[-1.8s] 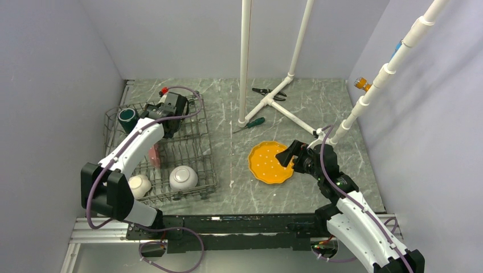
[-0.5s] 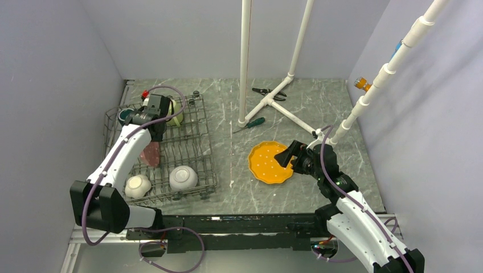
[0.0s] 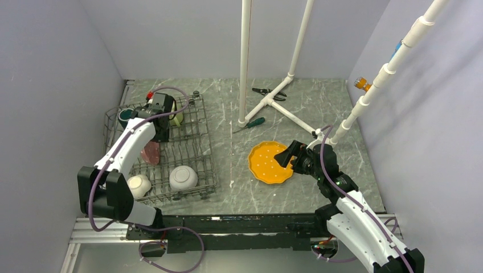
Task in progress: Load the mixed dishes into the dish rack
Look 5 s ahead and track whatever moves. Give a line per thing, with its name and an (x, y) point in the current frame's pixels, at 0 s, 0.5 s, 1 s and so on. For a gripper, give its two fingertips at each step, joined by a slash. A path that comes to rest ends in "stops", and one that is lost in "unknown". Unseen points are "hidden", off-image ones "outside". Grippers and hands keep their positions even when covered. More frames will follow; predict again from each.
orange dotted plate: (271, 162) (271, 162) (271, 162) (271, 162) (271, 162) (272, 161) (274, 159) (272, 151) (274, 140) stops
robot's left gripper: (134, 140)/(156, 141) (127, 141)/(152, 140) (172, 95)/(192, 101) (220, 106)/(236, 120) (224, 114)/(241, 129) (222, 115)/(239, 129) (224, 119)/(240, 133) (235, 127)/(250, 137) (250, 139)/(257, 141) (255, 145)/(259, 144) (255, 144)/(260, 143)
robot's right gripper: (276, 156)/(291, 161) (275, 157)/(290, 162) (274, 160)/(290, 166) (286, 166)/(301, 174) (286, 171)/(292, 175) (287, 173)/(288, 173) (289, 174)/(289, 175) (287, 166)/(287, 166) (288, 158)/(288, 159) stops

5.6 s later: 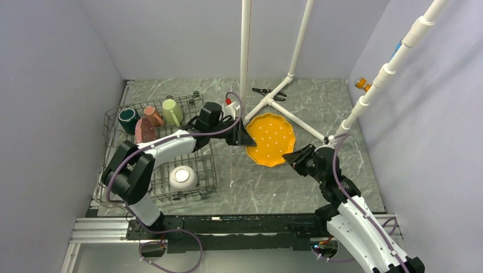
orange dotted plate: (270, 140) (256, 142) (233, 139) (206, 134) (182, 133) (176, 136) (176, 138) stops
robot's left gripper: (253, 144)/(255, 144) (241, 144)/(244, 145) (230, 136)/(234, 137) (189, 135)/(195, 135) (165, 134)/(171, 133) (165, 135)/(170, 134) (165, 137)/(171, 137) (167, 137)/(172, 136) (170, 137)/(175, 137) (170, 137)/(178, 136) (162, 135)/(182, 133)
robot's right gripper: (284, 155)/(287, 158) (279, 148)/(292, 157) (286, 150)/(300, 154) (282, 152)/(297, 155) (282, 153)/(296, 156) (280, 154)/(294, 157) (279, 154)/(293, 158) stops

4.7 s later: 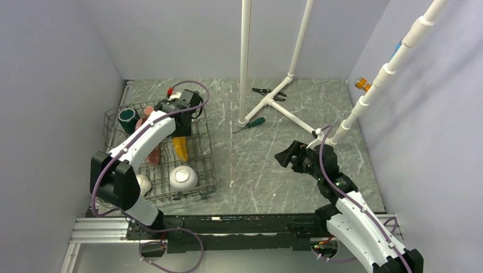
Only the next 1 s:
robot's left gripper: (167, 136)/(180, 135) (160, 134)/(183, 132) (143, 116)/(169, 116)
robot's right gripper: (276, 155)/(290, 159) (276, 155)/(290, 160) (287, 142)/(307, 147)

